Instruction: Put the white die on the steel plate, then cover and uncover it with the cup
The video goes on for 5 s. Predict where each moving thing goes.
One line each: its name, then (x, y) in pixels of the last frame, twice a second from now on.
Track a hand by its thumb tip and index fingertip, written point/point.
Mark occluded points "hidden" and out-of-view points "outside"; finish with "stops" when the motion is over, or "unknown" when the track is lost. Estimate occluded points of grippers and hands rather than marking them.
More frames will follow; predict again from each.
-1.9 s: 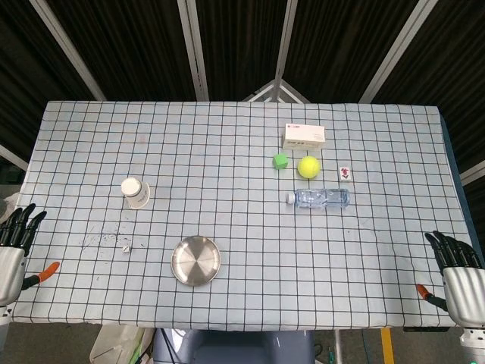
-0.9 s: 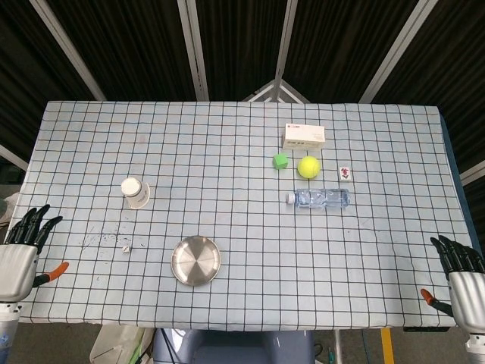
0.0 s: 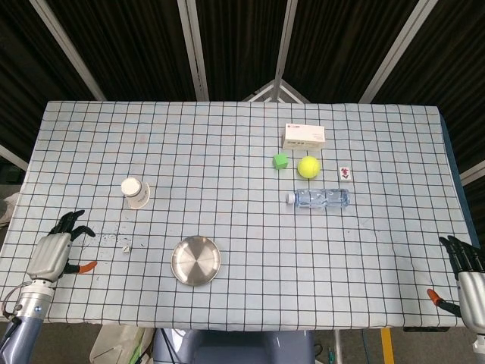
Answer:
white die: (127, 249) (127, 249) (127, 249) (127, 249) (127, 249) (127, 249) (127, 249) (124, 249) (140, 246) (177, 249) (194, 254)
left robot hand: (96, 262)/(95, 235) (102, 257)/(102, 230) (115, 256)/(118, 232) (122, 259)/(124, 238) (125, 255)/(127, 240) (126, 252)/(128, 241) (127, 252)/(129, 243) (125, 253)/(127, 244) (142, 250)/(143, 242) (178, 253)/(180, 245) (193, 259)/(197, 251)
right robot hand: (427, 290)/(440, 237) (430, 289)/(443, 237) (430, 289)/(444, 237) (432, 288)/(446, 237) (432, 289)/(446, 237) (431, 289)/(445, 237) (430, 289)/(443, 237) (427, 289)/(441, 237) (428, 289)/(443, 237) (433, 288)/(448, 237) (435, 288)/(452, 236)

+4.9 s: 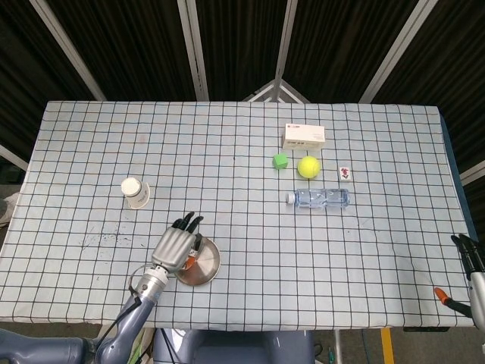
white die: (193, 253) (198, 258) (192, 259) (187, 259) stops
left robot hand: (192, 258)/(196, 249) (197, 262)/(200, 255) (190, 263)/(194, 254) (187, 267)/(203, 228) (156, 240)/(171, 194) (143, 216)/(152, 167) (132, 207)/(138, 164) (124, 203)/(126, 165) (126, 203)/(129, 167) (131, 203)/(134, 169) (135, 204)/(140, 171)

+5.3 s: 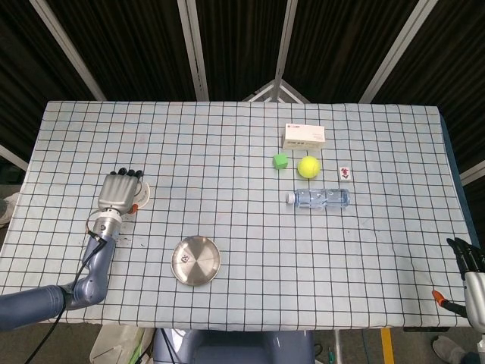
white paper cup: (136, 193) (135, 194) (134, 196) (130, 199) (129, 204) (133, 204) (157, 209) (184, 240) (191, 255) (193, 256) (199, 256)
left robot hand: (137, 206)/(142, 174) (137, 203)/(141, 176) (134, 205)/(139, 179) (127, 209)/(131, 181) (124, 213)/(129, 184) (127, 212)/(131, 184) (149, 218)/(154, 192) (175, 247)/(186, 221) (183, 259)/(195, 234) (186, 260)/(199, 236) (192, 260)/(205, 236)
right robot hand: (433, 291)/(447, 239) (432, 291)/(446, 240) (433, 291)/(447, 240) (433, 292)/(448, 240) (433, 293)/(447, 240) (433, 293)/(448, 242) (434, 293)/(449, 241) (439, 292)/(456, 240) (440, 292)/(459, 240) stops

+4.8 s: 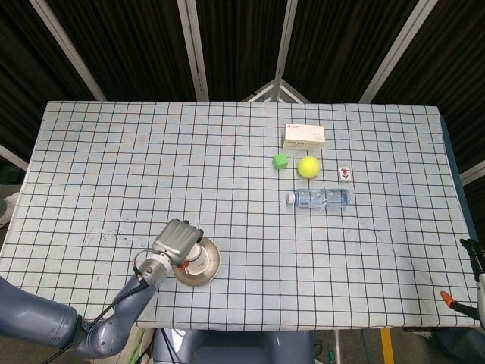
white paper cup: (195, 259) (204, 255) (207, 260) (199, 257) (194, 246) (196, 249) (198, 258) (190, 248) (192, 239) (189, 251) (185, 248)
round steel plate: (196, 260) (197, 260) (199, 259) (196, 258) (194, 253) (194, 253) (196, 256) (195, 255) (190, 246) stops
left robot hand: (188, 262)/(201, 237) (196, 260)/(210, 236) (200, 268)/(217, 243) (192, 264)/(210, 239) (187, 254)/(204, 228) (190, 257)/(207, 232) (192, 264)/(206, 242) (184, 256)/(199, 233) (186, 248)/(204, 222) (182, 258)/(197, 236) (179, 255)/(193, 233)

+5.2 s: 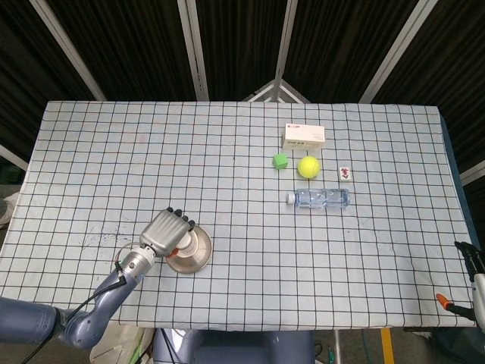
white paper cup: (184, 242) (199, 236) (193, 246) (187, 242) (197, 235) (199, 244) (179, 223) (155, 196) (142, 193) (123, 197) hidden
round steel plate: (188, 249) (193, 240) (194, 245) (190, 245) (192, 241) (198, 241) stops
left robot hand: (178, 249)/(192, 227) (190, 245)/(212, 222) (185, 254)/(200, 232) (180, 249)/(195, 227) (189, 244)/(205, 221) (192, 253)/(205, 231) (171, 231)/(181, 208) (149, 205)/(156, 181) (139, 199)/(143, 175) (122, 205)/(128, 174) (129, 214)/(140, 168)

